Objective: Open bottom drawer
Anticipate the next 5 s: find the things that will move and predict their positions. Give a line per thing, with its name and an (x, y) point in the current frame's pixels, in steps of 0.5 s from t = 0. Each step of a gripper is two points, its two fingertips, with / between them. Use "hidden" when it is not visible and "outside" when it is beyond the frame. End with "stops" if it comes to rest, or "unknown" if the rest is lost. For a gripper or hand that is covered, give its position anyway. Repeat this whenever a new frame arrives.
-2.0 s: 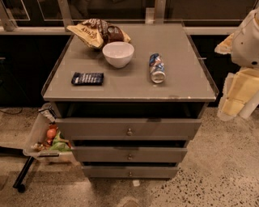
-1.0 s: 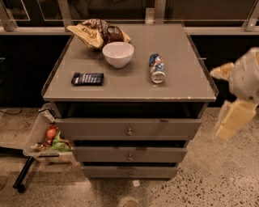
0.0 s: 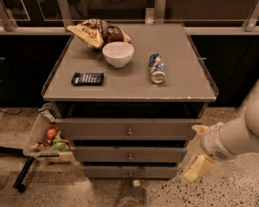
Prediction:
robot gripper with yellow fingers: (193, 127)/(187, 178) (188, 140)/(179, 191) (175, 163)/(163, 205) (167, 170)/(159, 198) (161, 181)/(160, 186) (161, 181)/(160, 184) (160, 179)/(160, 182) (161, 167)/(160, 169) (160, 162)/(159, 165) (157, 170)/(157, 172) (158, 176)/(157, 179)

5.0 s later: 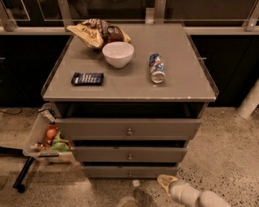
robot gripper with yellow fingers: (158, 176)/(157, 179) (155, 180)/(154, 182) (154, 180)/(153, 182) (153, 177)/(152, 179) (157, 171)/(157, 173) (157, 169)/(156, 171) (155, 164)/(155, 166) (156, 162)/(155, 164) (155, 162)/(154, 164) (154, 163)/(153, 165) (154, 164)/(153, 166)

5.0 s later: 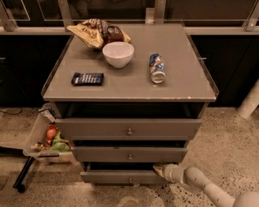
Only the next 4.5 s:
gray wooden drawer with metal knob: (130, 173) (130, 176) (129, 177) (129, 178) (129, 179) (129, 182) stops
robot gripper with yellow fingers: (154, 164)/(153, 166) (156, 167)/(155, 169) (158, 170)/(157, 172) (161, 174)/(160, 176) (161, 176)/(161, 178) (163, 182)/(162, 184) (162, 184)/(162, 186) (169, 183)/(169, 186) (172, 178)/(172, 180) (175, 175)/(174, 177)

